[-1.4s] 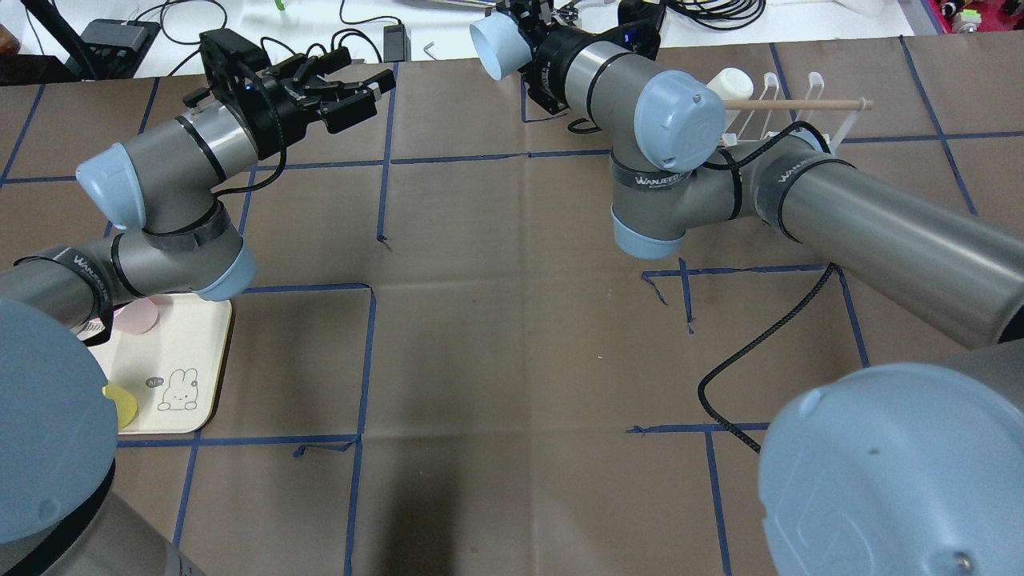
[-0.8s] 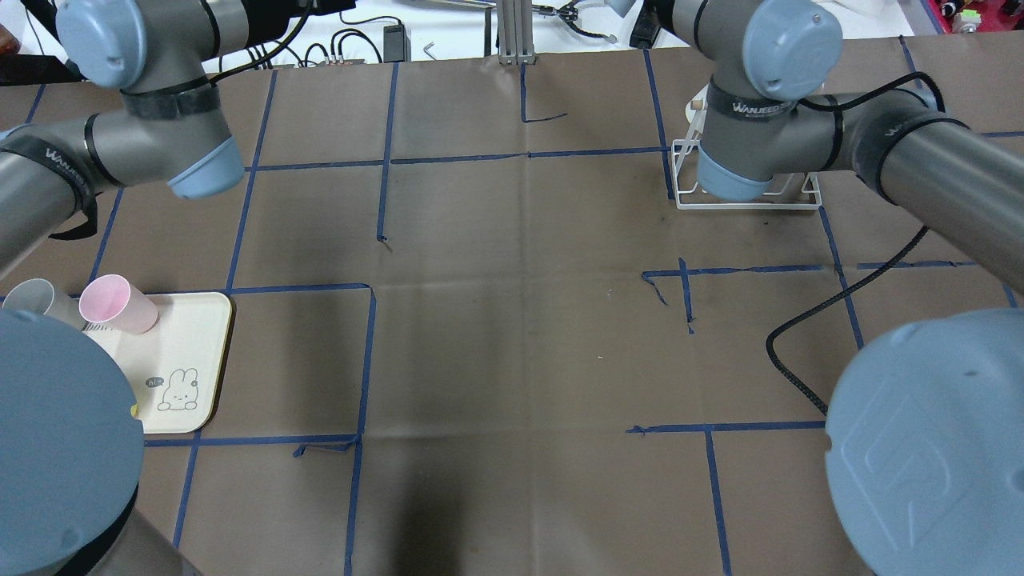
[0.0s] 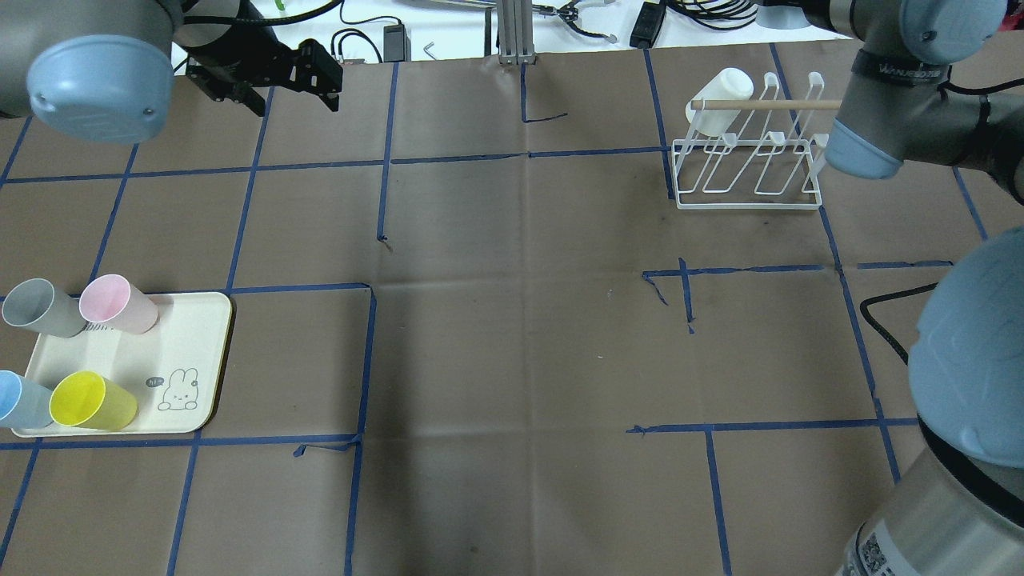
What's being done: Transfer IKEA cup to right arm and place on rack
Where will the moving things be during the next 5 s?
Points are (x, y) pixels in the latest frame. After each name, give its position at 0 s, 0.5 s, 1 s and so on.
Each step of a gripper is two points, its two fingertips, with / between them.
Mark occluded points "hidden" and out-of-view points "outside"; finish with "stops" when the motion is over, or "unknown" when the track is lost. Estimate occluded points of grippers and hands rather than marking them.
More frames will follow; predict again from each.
light blue cup: (782, 11) (818, 28) (822, 50) (822, 70) (817, 96) (813, 103) (811, 104) (811, 104) (811, 104) (811, 104) hidden
robot's left gripper: (268, 110)/(335, 105) (231, 179)/(306, 175) (230, 200)/(306, 196) (216, 191)/(294, 189) (211, 186)/(291, 185) (211, 180)/(291, 179) (212, 181)/(291, 180) (217, 184)/(295, 183) stops
robot's right gripper: outside (797, 13)/(842, 10) (797, 42)/(840, 39) (797, 69)/(839, 64) (799, 64)/(846, 58) (800, 58)/(850, 51) (807, 28)/(869, 19) (804, 21)/(868, 14) (724, 67)/(793, 52) (630, 113)/(709, 108) (664, 198)/(753, 193)

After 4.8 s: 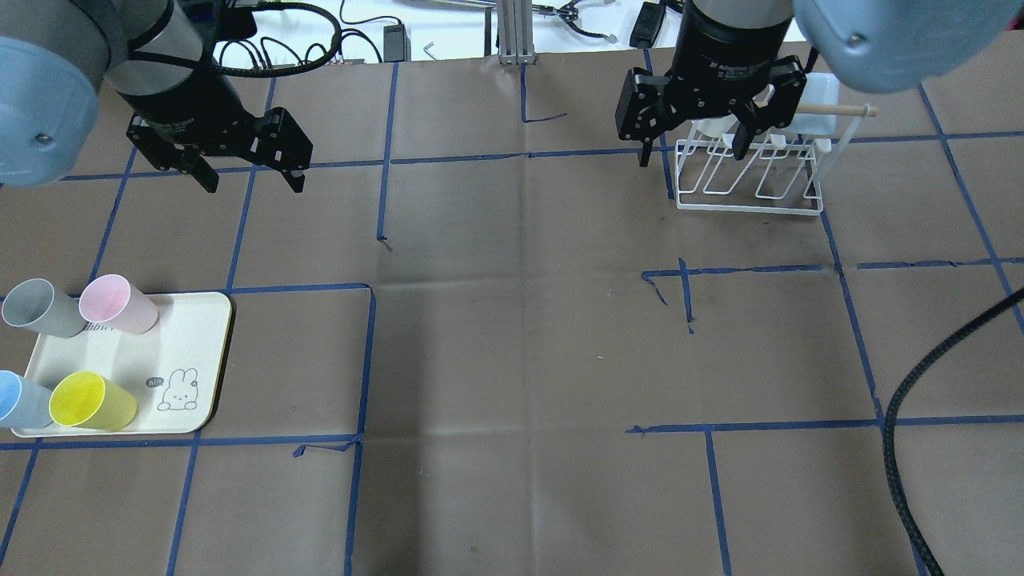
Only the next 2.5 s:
robot's right gripper: (645, 160)/(731, 155) (688, 229)/(779, 227) stops

